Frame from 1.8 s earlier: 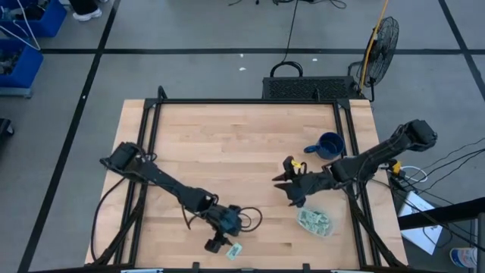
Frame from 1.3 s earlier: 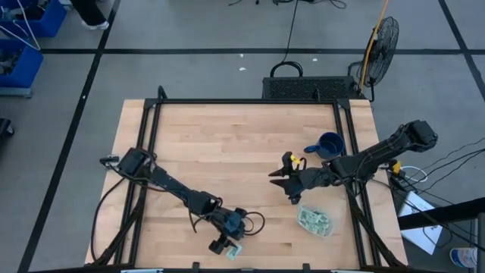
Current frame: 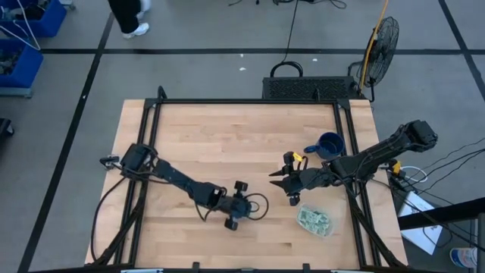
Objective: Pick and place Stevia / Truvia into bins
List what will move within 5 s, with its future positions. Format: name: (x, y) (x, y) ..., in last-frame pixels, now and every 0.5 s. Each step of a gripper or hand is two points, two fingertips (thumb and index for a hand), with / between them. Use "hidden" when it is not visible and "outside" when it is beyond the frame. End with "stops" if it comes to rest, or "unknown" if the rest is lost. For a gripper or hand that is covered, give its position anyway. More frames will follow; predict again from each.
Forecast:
green sweetener packet: hidden (251, 203) (253, 201) (254, 193) (256, 181) (257, 177) (258, 175) (265, 180) (296, 212) (309, 218) (310, 218)
robot's left gripper: (248, 205)/(247, 208) (249, 200)/(247, 207) (247, 203)/(245, 206) (249, 188)/(249, 188) (256, 171)/(256, 171) (257, 168)/(257, 168) (257, 166)/(257, 170) (250, 150)/(250, 156) (247, 156)/(247, 162) (249, 152)/(250, 158) (244, 140)/(245, 146)
robot's right gripper: (270, 181)/(270, 175) (270, 181)/(270, 175) (270, 181)/(270, 175) (272, 187)/(272, 181) (258, 175)/(260, 169) (252, 172)/(254, 167) (252, 172)/(252, 171) (264, 173)/(264, 173) (293, 214)/(293, 214) (309, 217)/(309, 216) (311, 218)/(310, 213)

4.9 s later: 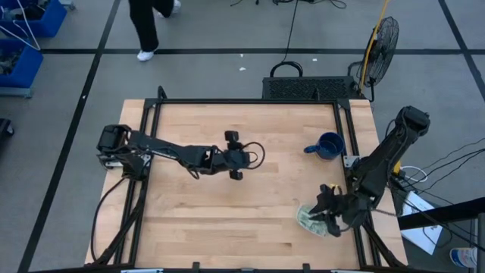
human hand: outside outside (58, 71)/(65, 74) (42, 108)/(50, 108) outside outside outside outside outside outside outside
robot's left gripper: (249, 146)/(249, 152) (211, 135)/(213, 142) (180, 142)/(181, 149) (173, 145)/(173, 151) (181, 153)/(181, 160) (189, 158)/(189, 165) stops
robot's right gripper: (310, 219)/(309, 214) (315, 184)/(314, 180) (313, 169)/(313, 166) (308, 169)/(308, 166) (304, 164)/(304, 160) stops

